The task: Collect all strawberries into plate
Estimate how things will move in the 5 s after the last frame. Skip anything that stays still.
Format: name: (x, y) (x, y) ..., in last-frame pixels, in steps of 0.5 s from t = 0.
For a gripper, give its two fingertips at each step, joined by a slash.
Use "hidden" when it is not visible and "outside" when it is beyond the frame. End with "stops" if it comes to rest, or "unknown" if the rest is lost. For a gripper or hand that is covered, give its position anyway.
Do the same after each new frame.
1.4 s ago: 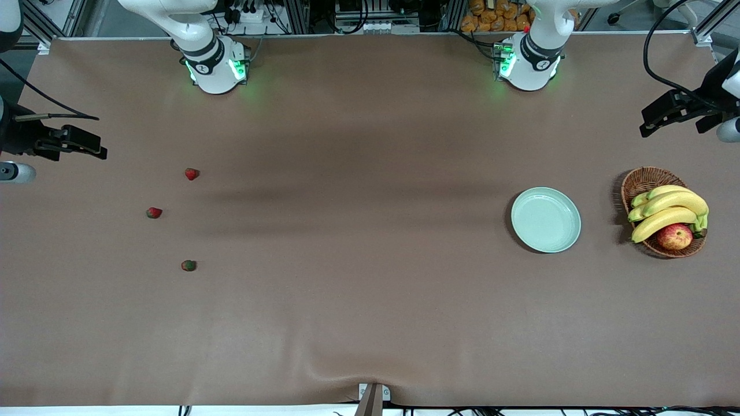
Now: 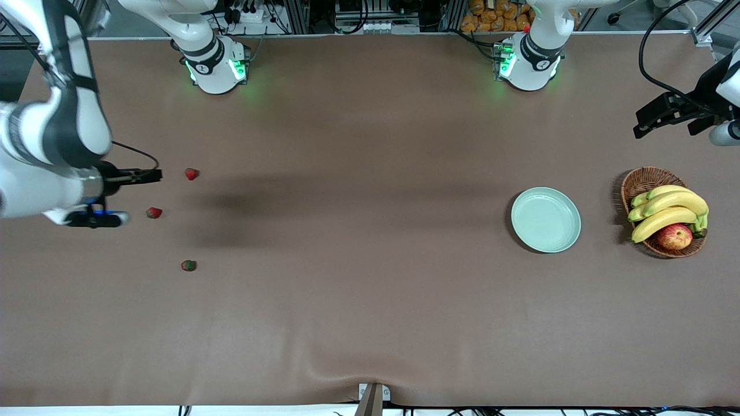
red strawberry: (192, 174) hidden hidden hidden hidden hidden (265, 206) (323, 200) (374, 197) (382, 199) (382, 200)
robot's left gripper: (637, 135)/(687, 131) (636, 135)/(685, 132) (633, 136)/(683, 132) (632, 136)/(681, 132) (632, 136)/(681, 133) (633, 137)/(682, 132) (633, 137)/(682, 133) (631, 137)/(680, 133) (614, 148)/(661, 145) (569, 165)/(613, 167) (474, 192)/(512, 197)
robot's right gripper: (127, 173)/(161, 173) (167, 170)/(196, 170) (174, 167)/(200, 169) (180, 166)/(201, 167) (183, 170)/(200, 171) (186, 179)/(195, 180) (217, 211)/(226, 210) (333, 199)/(341, 197) (378, 189)/(386, 188) (367, 196)/(390, 194) (300, 232)/(326, 227)

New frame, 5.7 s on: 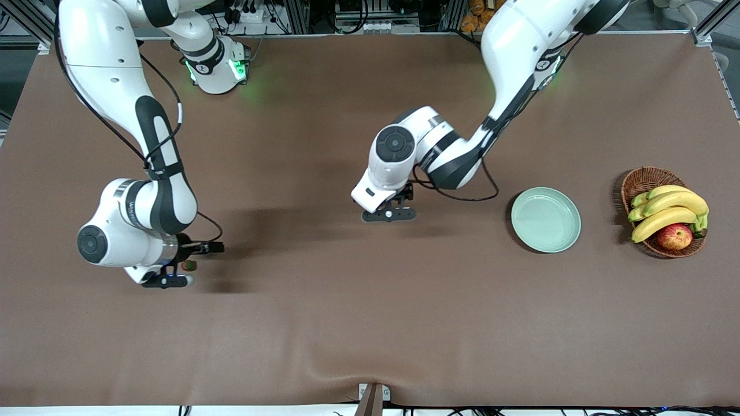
dark strawberry with green top: (188, 266) (188, 266) (188, 266) (188, 266) (188, 266) hidden hidden hidden hidden (402, 205) hidden
robot's left gripper: (365, 203)/(396, 202) (368, 206)/(395, 205) (370, 201)/(392, 199) (378, 200)/(388, 199) (418, 214)/(428, 212) (508, 221)/(519, 219) (546, 221)/(556, 219) (546, 225)/(572, 223) (498, 217)/(532, 213) (438, 211)/(469, 203) (389, 209)/(418, 199)
robot's right gripper: (192, 250)/(220, 249) (164, 266)/(196, 263) (162, 269)/(194, 266) (172, 266)/(193, 264) (180, 266)/(191, 264) (214, 279)/(225, 278) (313, 236)/(323, 237) (359, 205)/(369, 206) (367, 189)/(388, 191) (339, 208)/(367, 213) (228, 230)/(259, 237)

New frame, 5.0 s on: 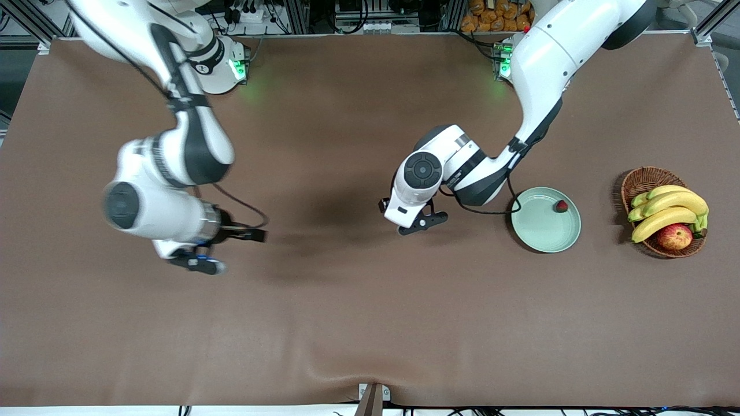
red strawberry: hidden (154, 213) (154, 213) (154, 213) (154, 213) (154, 213) (159, 213) (235, 216) (300, 217) (334, 213) (367, 209)
robot's left gripper: (391, 208)/(420, 198) (387, 211)/(414, 202) (391, 211)/(410, 204) (395, 209)/(404, 206) (442, 223)/(453, 219) (531, 229)/(542, 226) (540, 236)/(559, 232) (533, 238)/(567, 231) (505, 223)/(541, 217) (476, 214)/(510, 209) (451, 214)/(484, 207)
robot's right gripper: (233, 230)/(264, 237) (143, 226)/(176, 230) (113, 226)/(146, 226) (123, 226)/(153, 227) (133, 217)/(162, 218) (142, 212)/(163, 213) (149, 213)/(159, 213) (185, 238)/(195, 237) (313, 211)/(321, 212) (355, 204)/(364, 205) (337, 211)/(358, 217)

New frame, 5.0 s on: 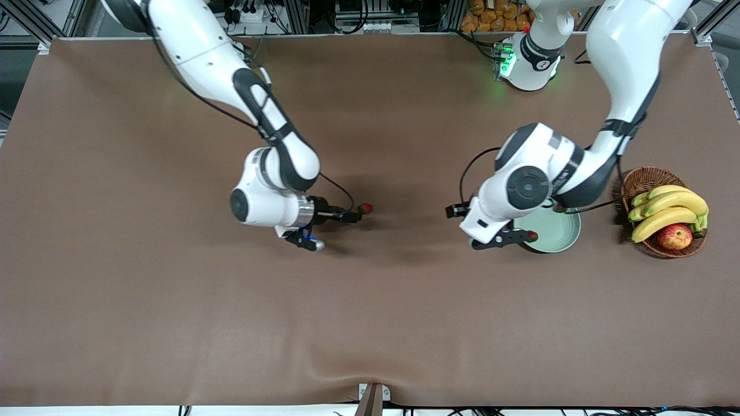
robot's left gripper: (454, 214)/(487, 207) (393, 211)/(422, 199) (364, 219)/(391, 209) (358, 218)/(385, 215) (361, 215)/(382, 215) (367, 217)/(377, 216) (422, 234)/(433, 232) (502, 224)/(513, 220) (519, 220)/(533, 215) (503, 228)/(535, 217) (503, 225)/(540, 211)
robot's right gripper: (338, 210)/(360, 216) (241, 222)/(268, 225) (133, 196)/(170, 197) (67, 166)/(110, 165) (29, 166)/(74, 164) (35, 164)/(79, 164) (39, 160)/(82, 161) (44, 162)/(88, 162) (51, 163)/(95, 163) stops

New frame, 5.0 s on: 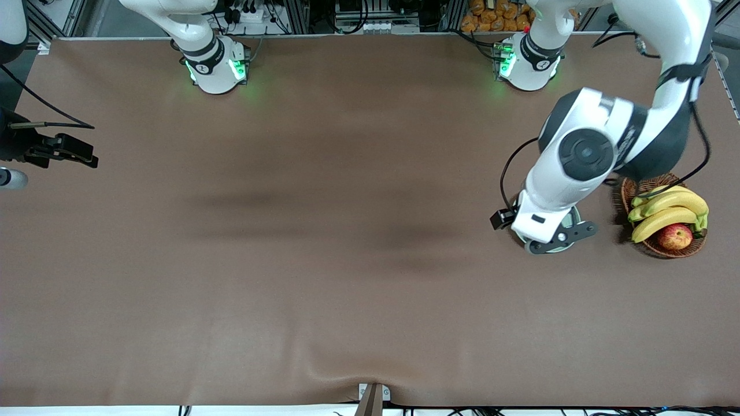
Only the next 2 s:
robot's left gripper: (503, 225)/(539, 212) (550, 198)/(593, 187) (623, 155)/(671, 150) (619, 128)/(668, 122) (617, 127)/(667, 122)
robot's right gripper: (51, 164)/(95, 163) (50, 164)/(94, 163) (44, 157)/(90, 157) (43, 147)/(89, 147) (35, 145)/(80, 146)

